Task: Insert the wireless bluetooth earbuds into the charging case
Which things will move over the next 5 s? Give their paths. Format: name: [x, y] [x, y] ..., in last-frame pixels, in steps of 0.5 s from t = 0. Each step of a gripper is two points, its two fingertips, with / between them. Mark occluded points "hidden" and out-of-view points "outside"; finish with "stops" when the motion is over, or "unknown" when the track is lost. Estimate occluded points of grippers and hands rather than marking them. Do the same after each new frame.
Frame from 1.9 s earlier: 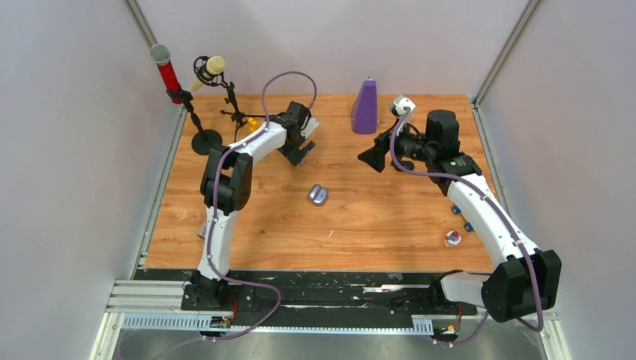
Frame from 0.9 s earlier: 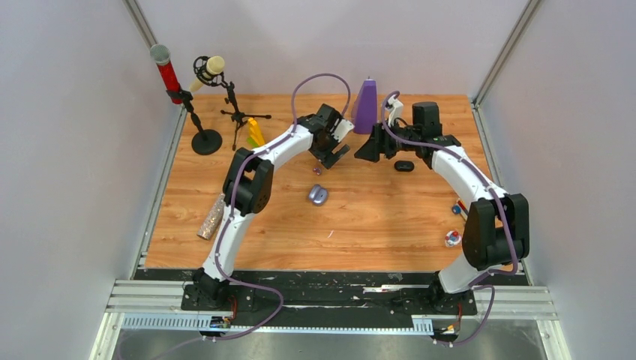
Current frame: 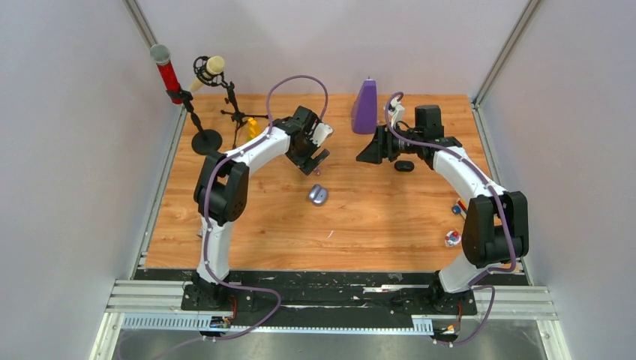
small purple earbud: [317, 171] [326, 169] hidden [341, 169] [341, 169] hidden [341, 169] [342, 165] stops
robot's left gripper: [292, 157]/[309, 172] [302, 157]/[318, 172] [325, 153]/[340, 168] [321, 158]/[335, 174] [328, 145]/[340, 156] [334, 169]/[341, 175] [336, 170]/[339, 173] [337, 162]/[340, 165] [337, 162]/[340, 165] [333, 161]/[334, 162] [336, 158]/[338, 160]
robot's right gripper: [357, 157]/[366, 154] [358, 157]/[367, 153] [361, 155]/[371, 151] [363, 155]/[372, 152] [362, 156]/[371, 153] [363, 156]/[372, 153] [370, 149]/[380, 145] [370, 150]/[379, 146] stops

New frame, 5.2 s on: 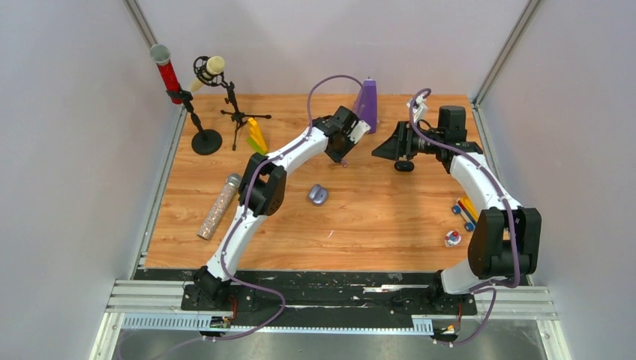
small purple earbud: [344, 163] [353, 170] [367, 183] stops
robot's left gripper: [338, 160]/[340, 161] [351, 164]/[352, 165] [369, 175]/[371, 177] [365, 166]/[369, 170] [364, 172]/[368, 175] [364, 178]/[367, 181] [367, 176]/[371, 179] [365, 180]/[369, 183] [365, 181]/[368, 183] stops
robot's right gripper: [373, 152]/[381, 150] [376, 150]/[384, 148] [383, 146]/[391, 145] [388, 148]/[396, 149] [390, 158]/[397, 163] [381, 171]/[385, 175] [378, 172]/[383, 176] [378, 174]/[382, 178] [374, 178]/[379, 182] stops

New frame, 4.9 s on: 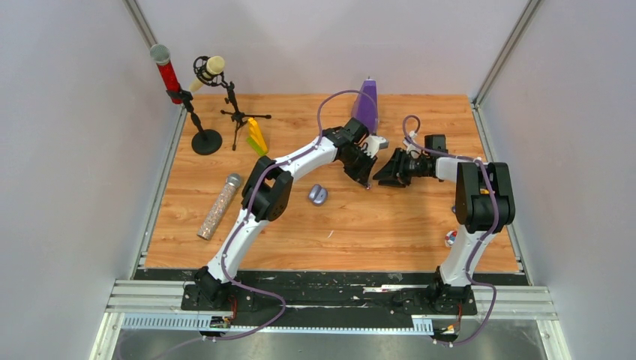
robot's left gripper: [366, 185]/[367, 186] [367, 186]/[368, 187] [369, 184]/[370, 185] [370, 185]/[371, 186] [368, 183]/[372, 188] [358, 171]/[371, 185] [311, 159]/[327, 175] [300, 169]/[316, 185] [302, 173]/[316, 188] [289, 157]/[300, 180] [290, 166]/[300, 189]
robot's right gripper: [374, 177]/[378, 181] [373, 181]/[376, 184] [372, 181]/[374, 184] [372, 183]/[373, 184] [372, 183]/[373, 184] [373, 183]/[373, 183] [377, 168]/[377, 169] [373, 176]/[373, 175] stops

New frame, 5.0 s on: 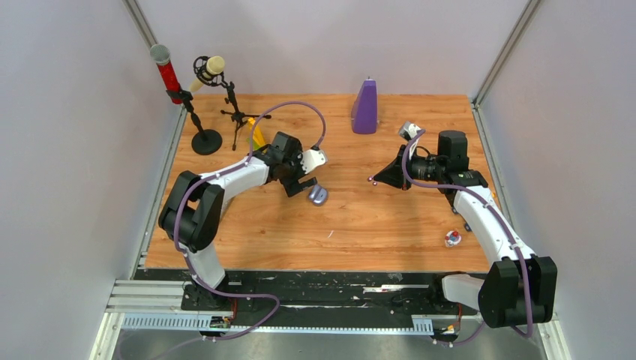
lavender charging case: [318, 195] [318, 195] [318, 195] [318, 195] [319, 195] [321, 197] [322, 200] hidden hidden hidden [339, 189]
robot's left gripper: [290, 167]/[300, 189] [292, 181]/[305, 194] [306, 186]/[315, 191] [310, 191]/[317, 192] [313, 192]/[318, 193] [312, 195]/[319, 197] [318, 205]/[324, 209] [326, 211]/[333, 217] [337, 201]/[344, 210] [337, 187]/[345, 195] [322, 174]/[335, 179]

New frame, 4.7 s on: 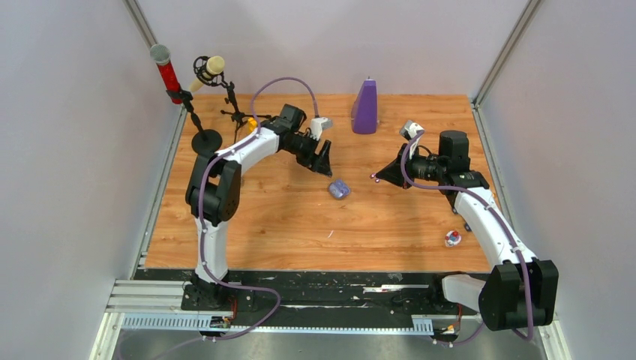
lavender charging case: [339, 189] [339, 189] [341, 189] [343, 190] [343, 190] [345, 196] [349, 199] stops
robot's left gripper: [321, 169]/[333, 176] [327, 177]/[339, 180] [329, 191]/[338, 192] [326, 189]/[337, 192] [332, 179]/[342, 182] [339, 193]/[347, 196] [339, 201]/[347, 206] [340, 181]/[347, 188] [337, 180]/[346, 184] [337, 185]/[346, 188] [342, 190]/[349, 193]

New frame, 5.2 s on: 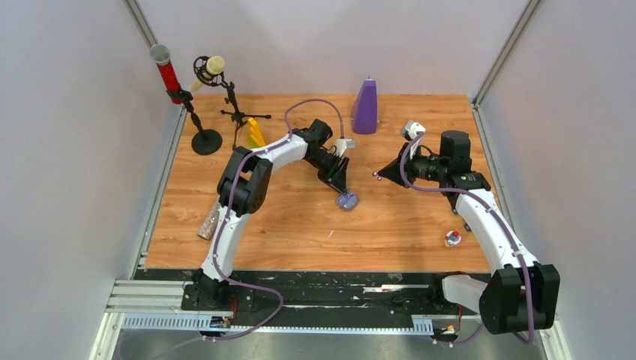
robot's left gripper: [342, 192]/[347, 194] [343, 193]/[347, 195] [346, 196]/[348, 197] [342, 189]/[344, 190] [349, 179]/[351, 182] [346, 188]/[348, 191] [350, 194]/[351, 197] stops
robot's right gripper: [379, 172]/[379, 171] [379, 172]/[379, 171] [379, 172]/[379, 171] [369, 176]/[369, 175] [350, 193]/[350, 192] [346, 204]/[346, 203] [344, 205]/[344, 204] stops

